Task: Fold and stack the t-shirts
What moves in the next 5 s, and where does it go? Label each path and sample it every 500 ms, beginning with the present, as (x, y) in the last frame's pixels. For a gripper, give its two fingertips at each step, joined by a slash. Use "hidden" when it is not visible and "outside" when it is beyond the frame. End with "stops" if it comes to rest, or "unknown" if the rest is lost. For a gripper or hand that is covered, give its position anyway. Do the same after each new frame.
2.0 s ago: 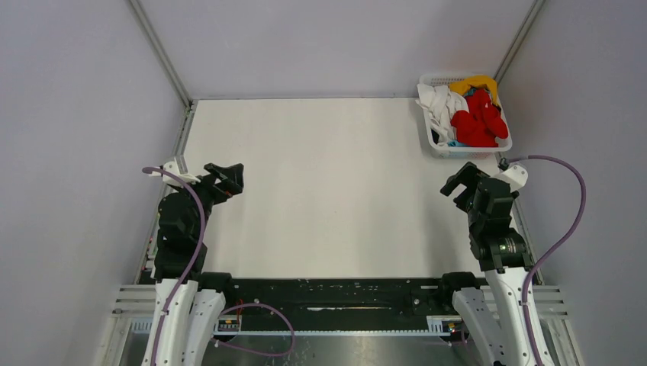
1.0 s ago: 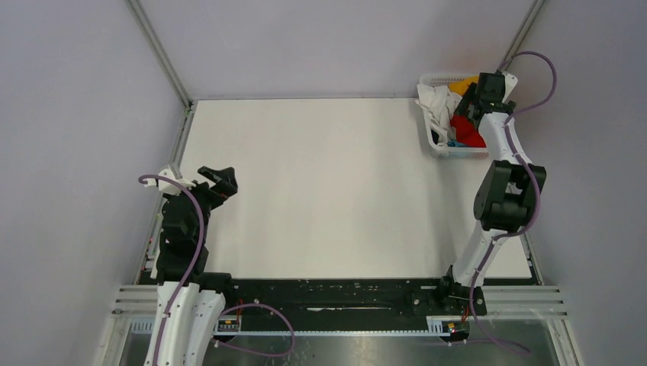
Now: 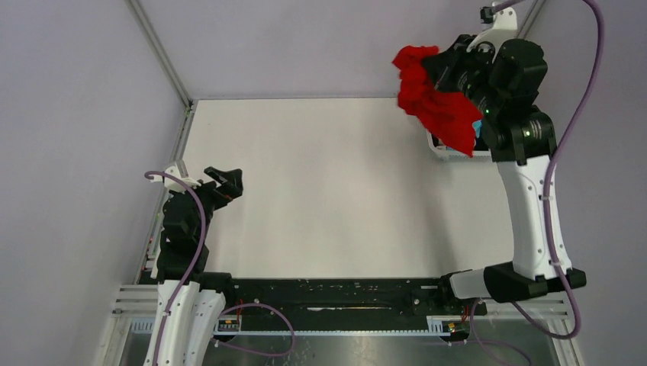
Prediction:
red t-shirt: (438, 98) (381, 160) (335, 211) (335, 211) (340, 211) (332, 202) (319, 188) (307, 194) (307, 197) (319, 196) (319, 196)
robot's left gripper: (215, 181)/(239, 169) (219, 184)/(242, 171) (242, 196)/(264, 179) (260, 213)/(281, 201) (274, 205)/(275, 205) (264, 182)/(264, 182) (202, 132)/(202, 131) (139, 125)/(140, 124) (226, 100)/(233, 95) (244, 150)/(270, 138) (275, 207)/(295, 192)
robot's right gripper: (429, 59)/(429, 59) (357, 120)/(358, 119) (404, 195)/(434, 199) (386, 223)/(414, 225) (375, 253)/(402, 249) (409, 223)/(409, 223) (467, 174)/(467, 174) (494, 137)/(494, 137) (421, 157)/(421, 157) (381, 166)/(409, 168) (314, 213)/(330, 203)

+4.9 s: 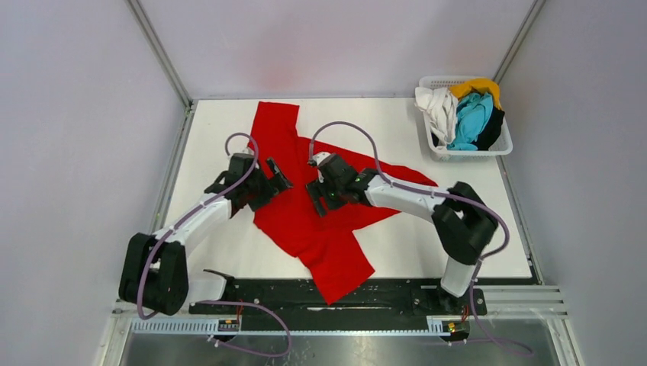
red t-shirt: (319, 196) (319, 196) (320, 195) (321, 194) (326, 188) (327, 190) (328, 191) (330, 201) (332, 206) (329, 193) (331, 174)
robot's left gripper: (271, 200)/(292, 185) (278, 216)/(297, 199) (270, 217)/(289, 199) (264, 217)/(284, 199) (251, 220)/(274, 203) (254, 209)/(278, 193) (284, 206)/(307, 194) (263, 203)/(285, 188) (274, 202)/(298, 189) (288, 173)/(311, 162) (294, 150)/(315, 138)
robot's right gripper: (317, 211)/(335, 200) (318, 220)/(327, 213) (327, 210)/(329, 209) (356, 174)/(356, 174) (404, 109)/(410, 107) (393, 132)/(421, 127) (355, 208)/(381, 206) (331, 256)/(356, 247) (350, 216)/(377, 215) (351, 188)/(375, 193) (355, 167)/(379, 173)

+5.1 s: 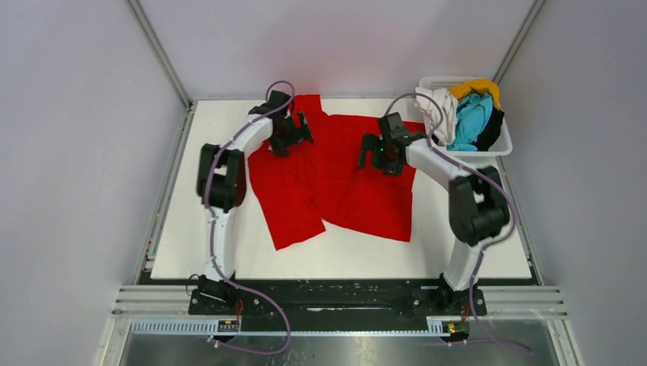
red t-shirt: (332, 171) (334, 170) (334, 170) (333, 171) (330, 177) (334, 180) (339, 183) (337, 178) (336, 170) stops
robot's left gripper: (290, 154)/(313, 143) (259, 229)/(286, 217) (281, 235)/(286, 233) (278, 246)/(278, 245) (272, 257)/(272, 256) (269, 272)/(269, 272) (295, 234)/(296, 234) (280, 172)/(280, 172) (277, 140)/(285, 136) (264, 165)/(288, 152) (273, 188)/(295, 175)
robot's right gripper: (359, 167)/(383, 173) (395, 209)/(421, 221) (399, 211)/(425, 223) (400, 230)/(421, 241) (400, 238)/(402, 239) (416, 258)/(417, 259) (412, 252)/(413, 252) (408, 214)/(409, 214) (413, 196)/(422, 201) (399, 188)/(424, 200) (374, 207)/(399, 215)

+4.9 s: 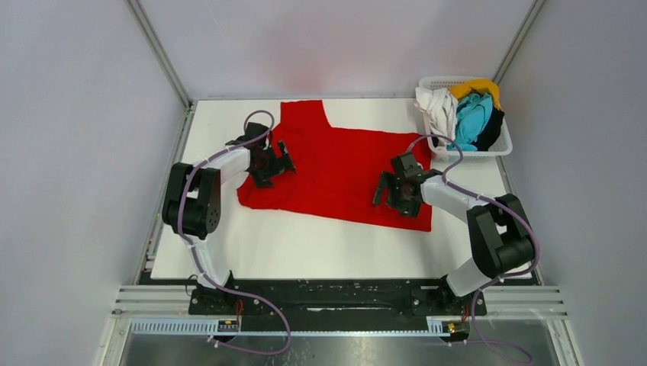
red t-shirt: (336, 170) (327, 191) (327, 207) stops
robot's left gripper: (274, 186)/(297, 173) (265, 228)/(289, 214) (272, 216)/(297, 203) (266, 194)/(290, 180) (253, 167)/(274, 150) (277, 111)/(297, 99) (283, 124)/(300, 110) (291, 135)/(305, 130) (294, 135)/(294, 135) (298, 129)/(299, 129) (297, 141)/(298, 141)
robot's right gripper: (375, 205)/(400, 214) (373, 230)/(397, 239) (379, 235)/(404, 244) (381, 233)/(407, 241) (385, 220)/(412, 227) (390, 207)/(416, 216) (391, 207)/(418, 216) (392, 205)/(419, 214) (395, 163)/(421, 173) (387, 148)/(410, 155) (389, 160)/(412, 165)

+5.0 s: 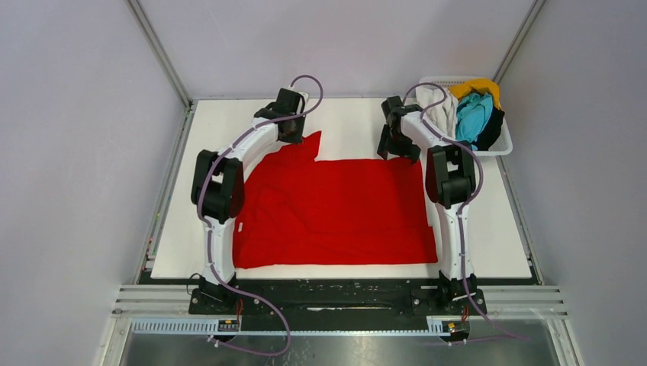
red t-shirt: (328, 208) (328, 208) (328, 208) (328, 208) (328, 209) (329, 215) (330, 222) (331, 225) stops
robot's left gripper: (297, 141)/(298, 141) (297, 138)/(298, 138) (297, 138)/(297, 138) (296, 137)/(297, 137) (297, 140)/(298, 140) (292, 166)/(293, 167) (276, 190)/(276, 190) (262, 202)/(262, 202) (259, 257)/(289, 255) (263, 221)/(293, 212) (280, 238)/(307, 233)
robot's right gripper: (388, 160)/(412, 164) (382, 144)/(402, 137) (399, 164)/(408, 145) (403, 169)/(408, 155) (405, 166)/(405, 166) (401, 178)/(401, 178) (409, 203)/(409, 203) (414, 199)/(415, 199) (415, 209)/(427, 195) (409, 189)/(439, 186) (407, 187)/(436, 190)

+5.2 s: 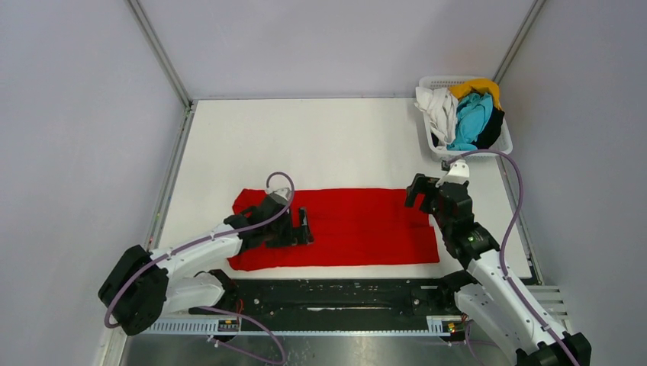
red t-shirt: (333, 227) (334, 228) (335, 228) (335, 228) (335, 228) (335, 228) (335, 228) (336, 226) (339, 218) (342, 196) (339, 185)
robot's left gripper: (287, 243)/(313, 240) (279, 236)/(307, 233) (289, 244)/(316, 242) (298, 255)/(323, 262) (281, 232)/(308, 227) (311, 258)/(334, 269) (294, 235)/(321, 243) (269, 219)/(294, 207) (280, 204)/(301, 188) (326, 132)/(341, 115) (337, 122)/(346, 104)
robot's right gripper: (408, 188)/(436, 191) (405, 193)/(433, 195) (405, 194)/(433, 195) (402, 196)/(430, 196) (400, 198)/(428, 198) (398, 201)/(425, 201) (395, 201)/(421, 202) (384, 208)/(408, 211) (374, 208)/(397, 212) (335, 235)/(358, 235) (324, 245)/(347, 239)

